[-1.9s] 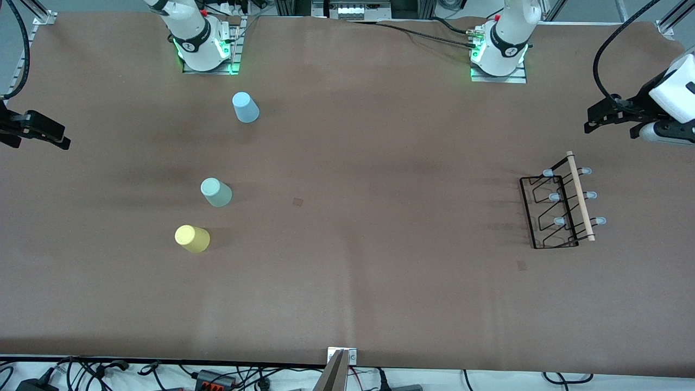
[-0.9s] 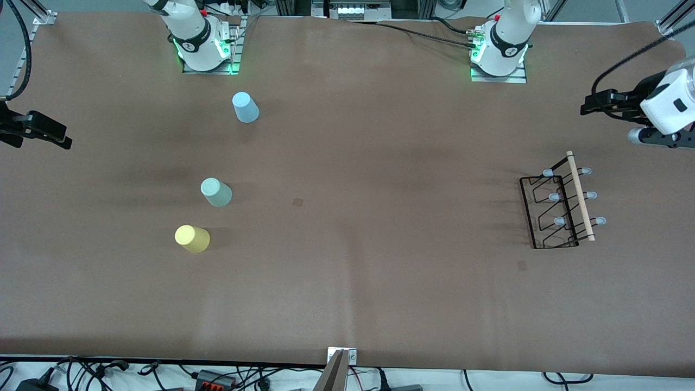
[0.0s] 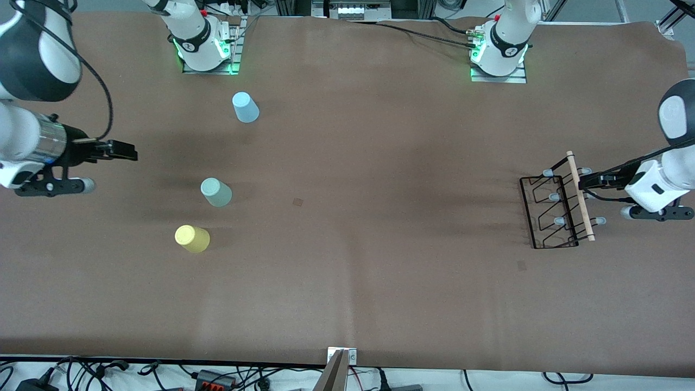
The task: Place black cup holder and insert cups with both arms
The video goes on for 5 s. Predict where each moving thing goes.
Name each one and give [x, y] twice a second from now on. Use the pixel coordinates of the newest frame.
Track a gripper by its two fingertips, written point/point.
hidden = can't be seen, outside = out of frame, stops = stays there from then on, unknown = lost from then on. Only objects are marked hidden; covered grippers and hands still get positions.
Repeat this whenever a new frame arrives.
black wire cup holder with wooden handle: [560, 203] [560, 203] [560, 203] [559, 201] [509, 192] [434, 183] [386, 181] [365, 179] [360, 177] stops
pale green cup: [216, 192] [216, 192] [216, 192] [216, 192] [216, 192] [216, 192] [218, 193] [218, 194] [208, 186] [203, 183] [217, 172]
robot's left gripper: [582, 186]/[617, 186] [565, 192]/[596, 192] [570, 192]/[578, 192] [573, 192]/[578, 192] [527, 177]/[534, 178] [437, 159]/[443, 160] [384, 162]/[389, 163] [362, 163]/[367, 164] [355, 162]/[361, 162] [349, 166]/[371, 169] [390, 169]/[425, 171]
robot's right gripper: [97, 159]/[134, 156] [141, 182]/[173, 180] [180, 190]/[210, 190] [187, 190]/[215, 190] [197, 191]/[225, 191] [199, 191]/[227, 190] [200, 191]/[226, 190] [204, 192]/[223, 192] [192, 184]/[212, 183] [188, 179]/[209, 178] [202, 167]/[224, 169]

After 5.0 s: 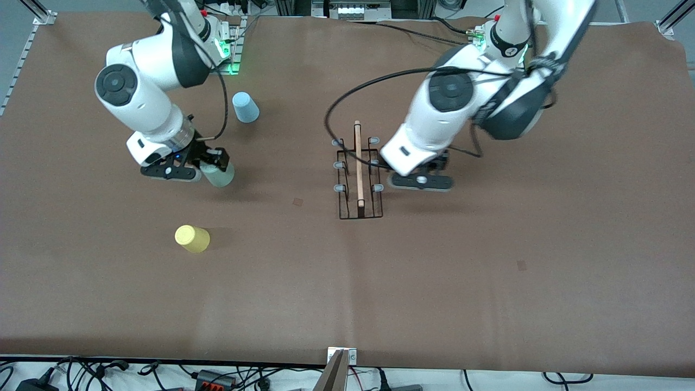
pale green cup: [217, 172] [258, 158] [299, 144] [339, 131] [339, 133] [339, 135] [340, 144] stops
robot's left gripper: [391, 169]/[427, 171] [503, 181]/[542, 186] [577, 168]/[622, 174] [586, 148]/[631, 151] [585, 140]/[629, 143] [595, 135]/[640, 137] stops
robot's right gripper: [203, 166]/[224, 168] [283, 120]/[304, 127] [325, 114]/[344, 121] [328, 120]/[348, 127] [328, 121]/[347, 128] [327, 126]/[346, 132] [322, 124]/[349, 134] [244, 150]/[278, 157] [159, 197]/[193, 194] [166, 228]/[197, 223] [163, 236]/[194, 231]

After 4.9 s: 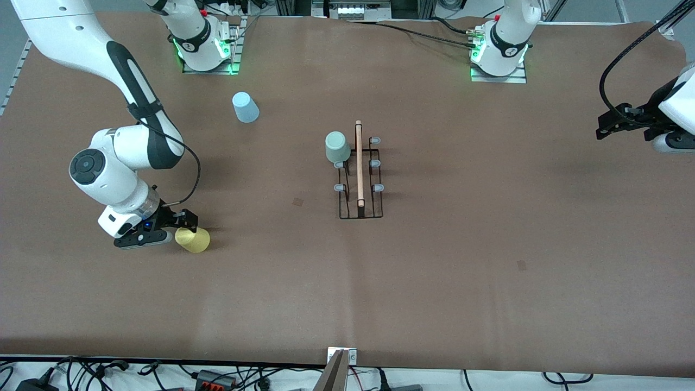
yellow cup: [192, 238] [192, 238] [192, 238] [191, 241] [233, 209] [297, 188] [334, 189] [341, 192] stops
robot's right gripper: [163, 236]/[194, 231] [169, 237]/[199, 233] [174, 239]/[202, 234] [178, 240]/[199, 237] [205, 210]/[228, 210] [293, 170]/[316, 174] [325, 182]/[347, 188] [333, 180]/[355, 186] [325, 181]/[353, 189] [226, 186]/[259, 199] [75, 166]/[109, 182]

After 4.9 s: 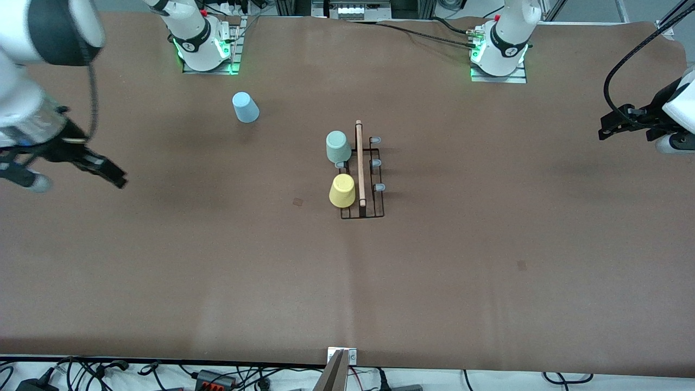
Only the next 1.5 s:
robot's right gripper: [86, 169]/[120, 184] [59, 144]/[96, 158] [45, 139]/[86, 147] [39, 127]/[80, 137]

